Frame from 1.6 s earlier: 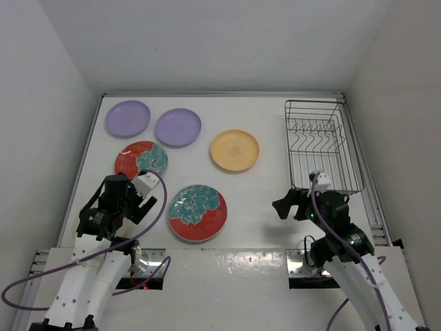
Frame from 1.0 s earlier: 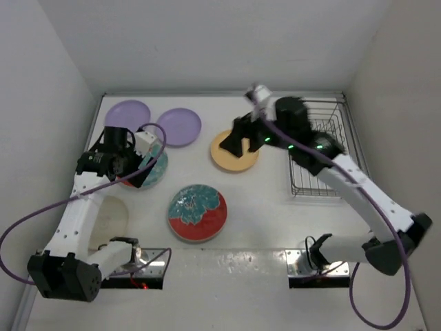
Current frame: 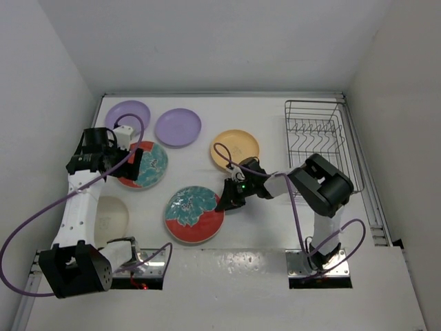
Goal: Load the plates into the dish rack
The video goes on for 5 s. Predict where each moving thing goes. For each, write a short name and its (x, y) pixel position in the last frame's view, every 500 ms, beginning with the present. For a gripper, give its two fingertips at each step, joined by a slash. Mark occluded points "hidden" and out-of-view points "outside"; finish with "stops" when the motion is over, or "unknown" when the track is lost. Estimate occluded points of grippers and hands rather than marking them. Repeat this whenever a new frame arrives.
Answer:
red and teal floral plate: (194, 214) (234, 140) (285, 104) (343, 131) (340, 131) (338, 131) (342, 126) hidden (342, 126) stops
red and teal floral plate: (141, 164) (141, 164) (141, 164) (141, 164) (141, 164) (141, 164) (141, 164) (149, 167) (162, 171) (179, 174) (196, 174)
robot's left gripper: (112, 166)/(137, 172) (111, 166)/(136, 172) (112, 164)/(136, 169) (114, 161)/(138, 166) (115, 160)/(138, 165) (112, 163)/(135, 166) (106, 163)/(126, 161) (128, 164)/(128, 164) (143, 154)/(144, 154) (169, 156)/(169, 156) (177, 155)/(177, 156)
robot's right gripper: (218, 210)/(219, 210) (226, 174)/(227, 174) (343, 94)/(343, 94) (366, 120)/(366, 120) (358, 119)/(358, 119) (345, 119)/(366, 118) (321, 103)/(349, 101) (297, 117)/(326, 112) (236, 163)/(252, 150) (209, 172)/(220, 164) (201, 168)/(202, 167)

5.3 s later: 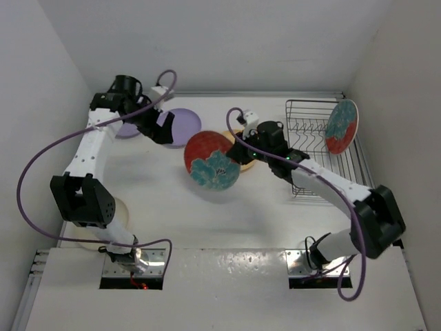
red and teal floral plate: (212, 161) (315, 113) (331, 119) (334, 125) stops
yellow plate: (235, 150) (235, 150) (235, 150) (235, 150) (235, 150) (235, 150) (235, 150) (231, 149) (293, 116) (345, 101) (336, 115)
robot's left gripper: (156, 129)/(171, 141) (119, 125)/(141, 131) (117, 133)/(139, 138) (116, 133)/(139, 138) (118, 135)/(140, 140) (117, 149)/(135, 153) (110, 162)/(132, 167) stops
robot's right gripper: (229, 151)/(230, 151) (333, 111)/(334, 111) (358, 114)/(359, 115) (347, 128)/(348, 128) (333, 101)/(361, 103) (262, 126)/(279, 128) (251, 145)/(268, 149) (256, 154)/(256, 154) (300, 101)/(300, 101) (359, 95)/(359, 95) (350, 111)/(350, 111)

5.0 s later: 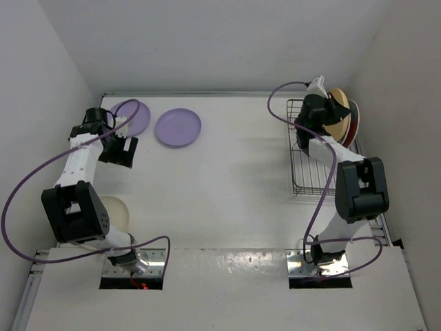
yellow plate: (336, 115) (326, 122) (325, 128) (325, 128) hidden hidden (325, 128) stops
cream plate: (101, 222) (101, 222) (101, 222) (103, 222) (109, 221) (123, 181) (176, 161) (233, 136) (316, 102) (323, 113) (318, 125)
robot's left gripper: (108, 161)/(130, 166) (103, 166)/(126, 170) (72, 204)/(97, 201) (62, 228)/(88, 224) (85, 231)/(85, 231) (112, 154)/(112, 154) (169, 136)/(169, 136) (153, 127)/(170, 140) (120, 139)/(143, 146) stops
robot's right gripper: (350, 111)/(350, 111) (332, 126)/(333, 126) (325, 135)/(339, 134) (323, 119)/(343, 120) (312, 111)/(337, 111) (234, 133)/(252, 122) (206, 144)/(217, 138) (232, 132)/(234, 131) (342, 104)/(344, 104) (329, 108)/(331, 108) (324, 126)/(326, 126)

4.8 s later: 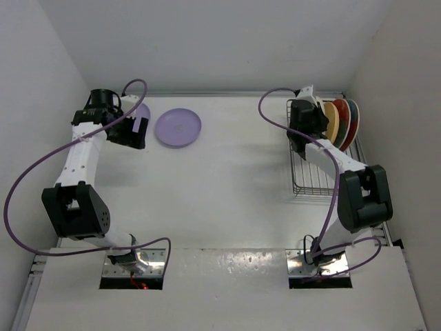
purple plate: (178, 128) (178, 128) (178, 128) (185, 127) (189, 137) (210, 141) (222, 141) (240, 131) (283, 113) (312, 110) (319, 113)
robot's left gripper: (121, 139)/(143, 146) (123, 141)/(145, 147) (143, 134)/(160, 137) (160, 131)/(170, 133) (169, 129)/(169, 129) (205, 114)/(205, 114) (204, 122)/(204, 122) (193, 107)/(209, 119) (146, 109)/(166, 115) (152, 120)/(171, 128) (152, 123)/(170, 131)
robot's right gripper: (327, 120)/(328, 120) (317, 127)/(332, 128) (323, 114)/(345, 118) (320, 116)/(345, 119) (302, 119)/(326, 119) (242, 138)/(260, 135) (245, 138)/(245, 138) (270, 123)/(270, 123) (332, 111)/(332, 111) (346, 102)/(346, 102) (333, 108)/(333, 108)

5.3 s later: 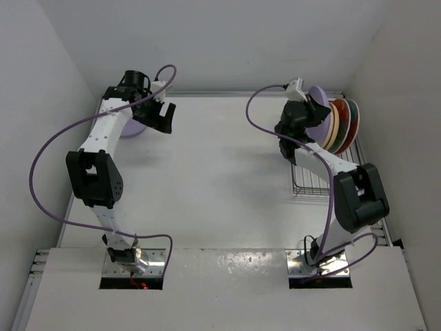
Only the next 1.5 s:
purple plate: (318, 116) (305, 118) (322, 109) (314, 119)
robot's right gripper: (330, 110)/(330, 110) (315, 109)/(315, 109) (329, 99)/(329, 99) (321, 110)/(321, 110)

